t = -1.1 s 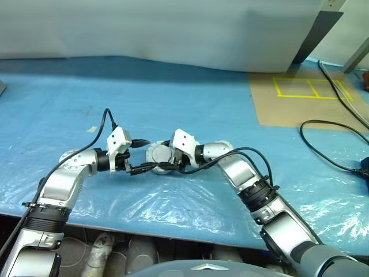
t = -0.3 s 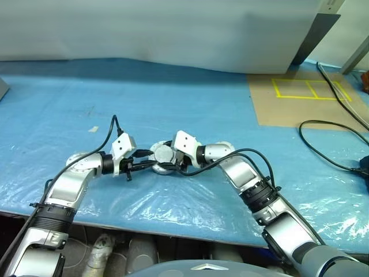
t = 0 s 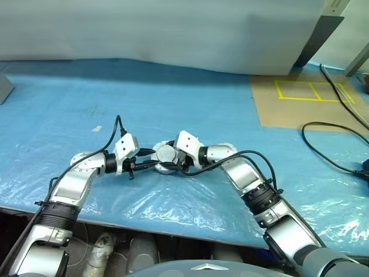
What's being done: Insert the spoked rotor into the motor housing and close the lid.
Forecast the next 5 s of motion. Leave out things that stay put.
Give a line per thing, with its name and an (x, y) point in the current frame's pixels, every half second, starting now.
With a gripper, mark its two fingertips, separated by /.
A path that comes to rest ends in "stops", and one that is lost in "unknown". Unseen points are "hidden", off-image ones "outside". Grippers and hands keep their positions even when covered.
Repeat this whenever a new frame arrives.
round silver motor housing with lid: (166, 157) (169, 157) (172, 157) (175, 152) (175, 151) (175, 150) (174, 150) (169, 147) (163, 145) (165, 132) (168, 119)
left gripper: (156, 151)/(160, 162) (160, 151)/(163, 162) (163, 151)/(166, 162) (165, 146)/(169, 156) (166, 145)/(169, 155) (165, 145)/(169, 155) (164, 144)/(168, 155) (163, 138)/(167, 147) (160, 128)/(163, 138) (156, 123)/(159, 128) (151, 118)/(155, 118)
right gripper: (165, 143)/(160, 164) (169, 143)/(164, 164) (171, 143)/(165, 166) (171, 137)/(165, 162) (185, 126)/(173, 138) (188, 139)/(180, 141) (179, 153)/(176, 151) (177, 153)/(175, 150) (174, 153)/(171, 150) (177, 142)/(175, 139) (181, 131)/(178, 127)

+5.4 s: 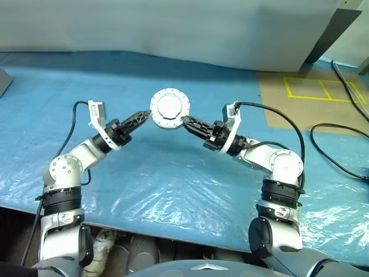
round silver motor housing with lid: (170, 109) (165, 114) (165, 116) (164, 119) (154, 121) (128, 122) (102, 123) (90, 125) (90, 126) (89, 127) (86, 127)
left gripper: (148, 114)/(152, 110) (157, 111)/(161, 107) (166, 110)/(170, 106) (166, 112)/(170, 108) (155, 113)/(158, 109) (129, 115)/(131, 110) (102, 116)/(105, 111) (80, 116)/(83, 114) (122, 93)/(134, 99) (142, 106)/(155, 119) (138, 109)/(151, 122)
right gripper: (183, 122)/(180, 118) (180, 126)/(177, 122) (180, 128)/(178, 124) (178, 129)/(175, 125) (176, 129)/(173, 124) (175, 127)/(172, 122) (174, 126)/(170, 120) (178, 122)/(174, 118) (200, 107)/(192, 107) (203, 110)/(193, 114) (194, 110)/(184, 117)

